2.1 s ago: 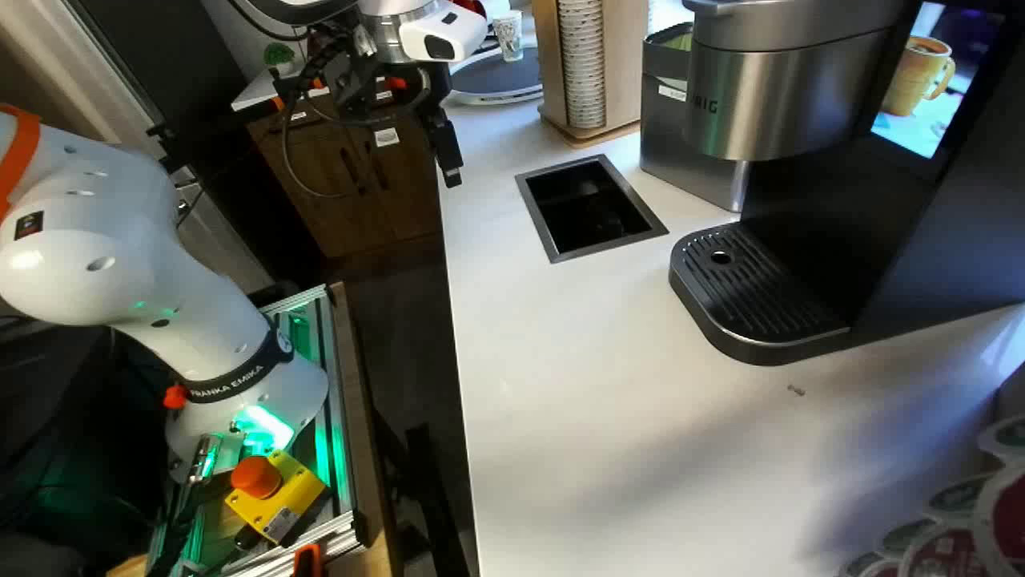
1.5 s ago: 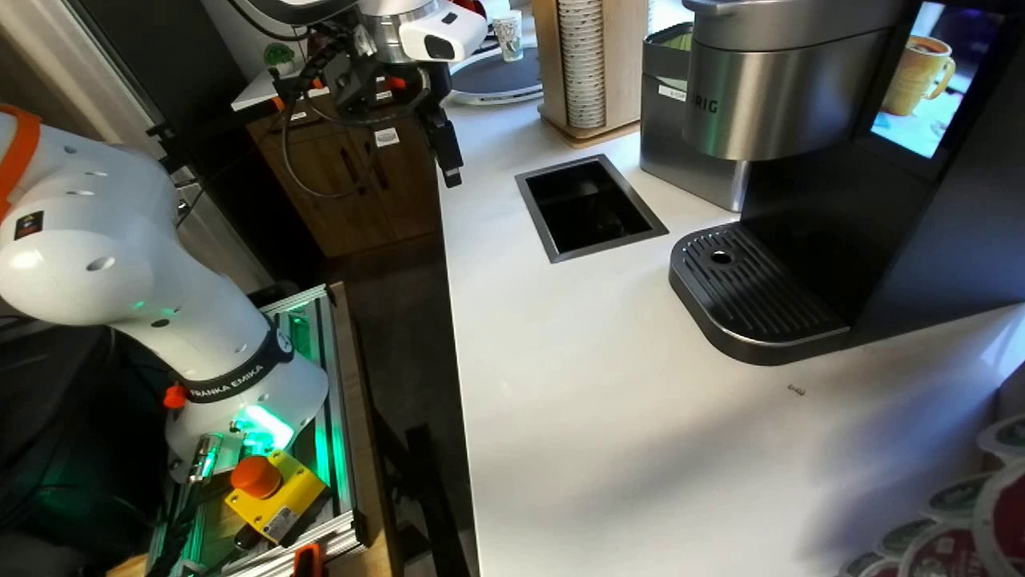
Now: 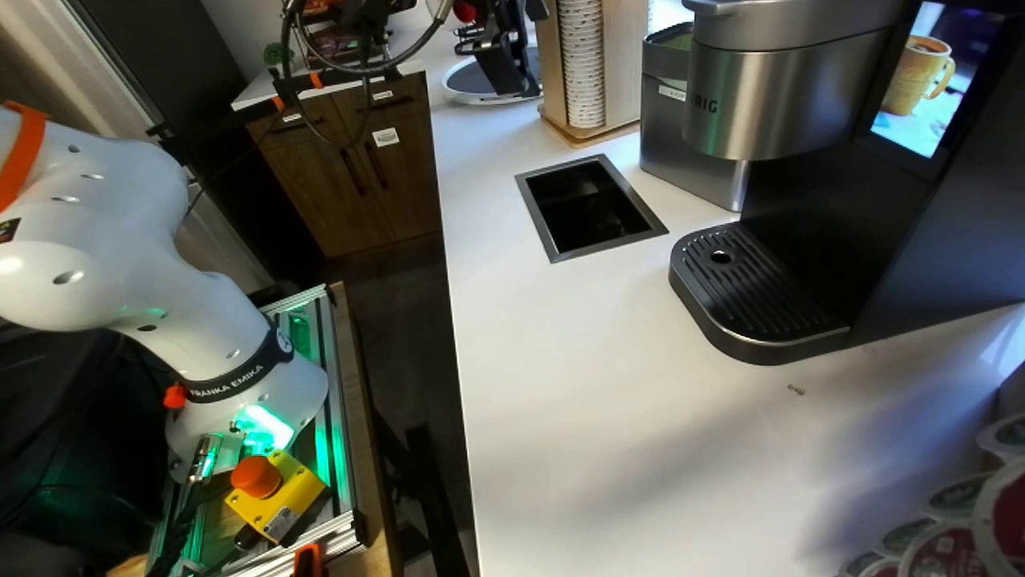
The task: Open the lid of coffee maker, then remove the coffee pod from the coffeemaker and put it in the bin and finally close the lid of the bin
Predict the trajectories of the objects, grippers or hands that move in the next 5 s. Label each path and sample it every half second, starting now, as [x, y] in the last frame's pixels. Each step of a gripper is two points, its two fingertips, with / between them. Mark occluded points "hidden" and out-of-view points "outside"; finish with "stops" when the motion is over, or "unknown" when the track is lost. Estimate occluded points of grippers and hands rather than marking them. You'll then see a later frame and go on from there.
robot gripper: [533, 93]/[524, 88] [573, 76]/[562, 78] [600, 57]/[588, 60] [641, 34]/[628, 38] [689, 16]/[676, 23] [714, 6]/[702, 14] outside outside outside outside outside

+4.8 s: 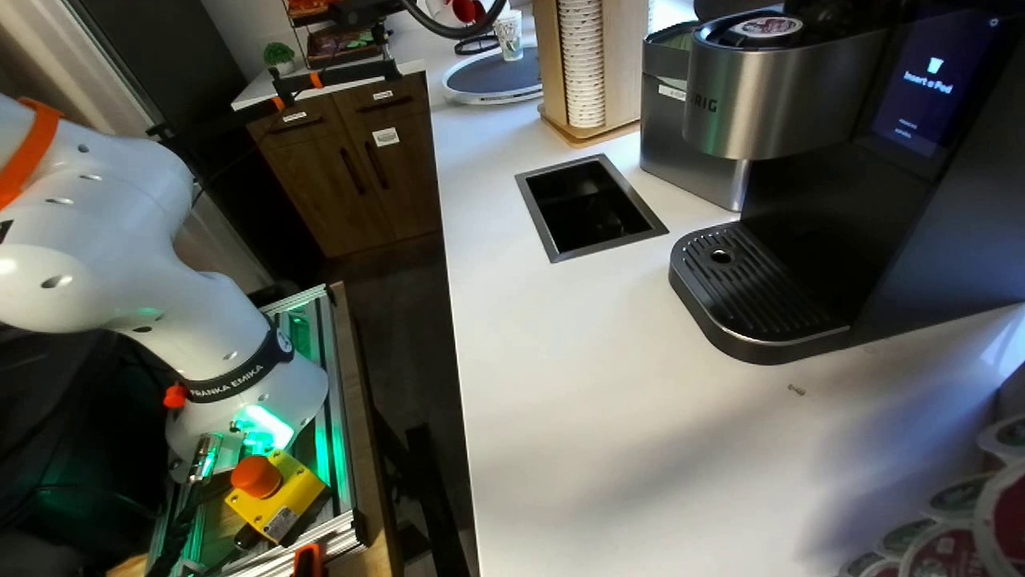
robot gripper: outside outside outside outside outside outside outside [771, 29]/[753, 6] [786, 28]/[753, 6] [796, 36]/[755, 11] [792, 41]/[750, 20]

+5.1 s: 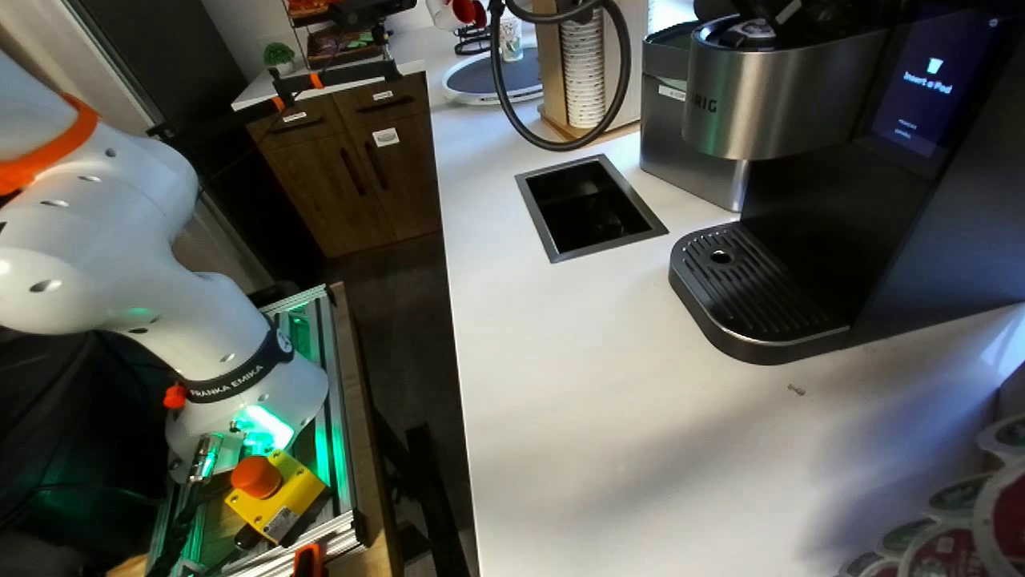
robot gripper: [790, 42]/[748, 22] [788, 40]/[749, 23] [795, 35]/[757, 17] [801, 29]/[764, 8] [801, 22]/[766, 3] outside outside outside [804, 24]/[769, 3] [800, 30]/[762, 7] [797, 36]/[752, 14]

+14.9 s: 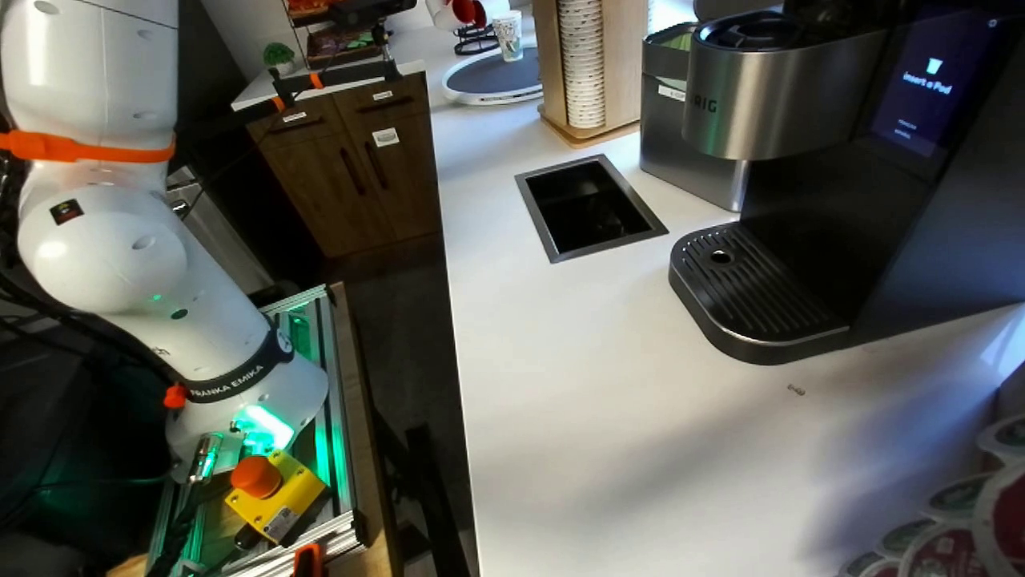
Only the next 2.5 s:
grey bin lid: [729, 5] [729, 5] [729, 5] [729, 5] [707, 28] [698, 39]

